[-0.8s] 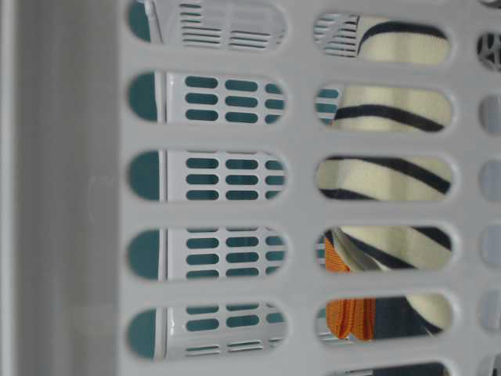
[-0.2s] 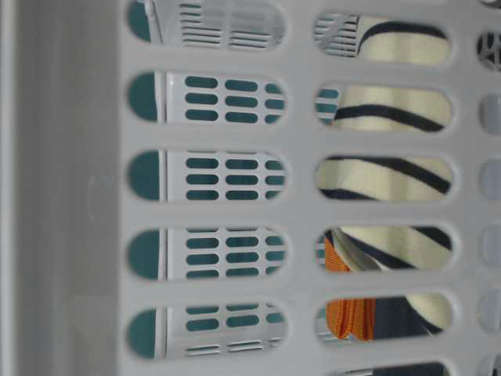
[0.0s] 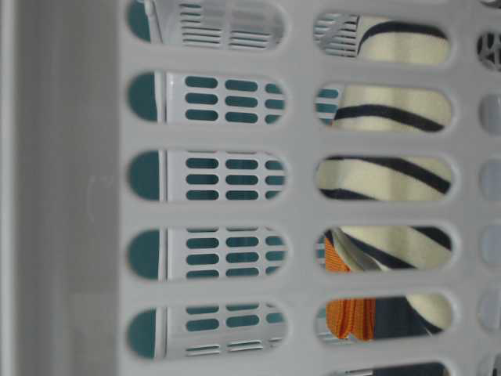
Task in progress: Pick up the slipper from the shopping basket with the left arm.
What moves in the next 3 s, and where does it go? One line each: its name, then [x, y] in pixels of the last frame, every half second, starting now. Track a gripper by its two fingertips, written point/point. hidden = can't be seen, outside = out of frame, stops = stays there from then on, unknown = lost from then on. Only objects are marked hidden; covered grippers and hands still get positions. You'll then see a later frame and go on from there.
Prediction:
cream slipper with navy stripes: [398, 200] [398, 200] [400, 200] [403, 200] [382, 201] [257, 205] [133, 209]
black robot gripper: outside [154, 235]/[118, 145] [245, 226]/[221, 152] [335, 217]/[325, 160] [385, 209]/[385, 167] [261, 205]/[261, 169] [136, 201]/[136, 172]

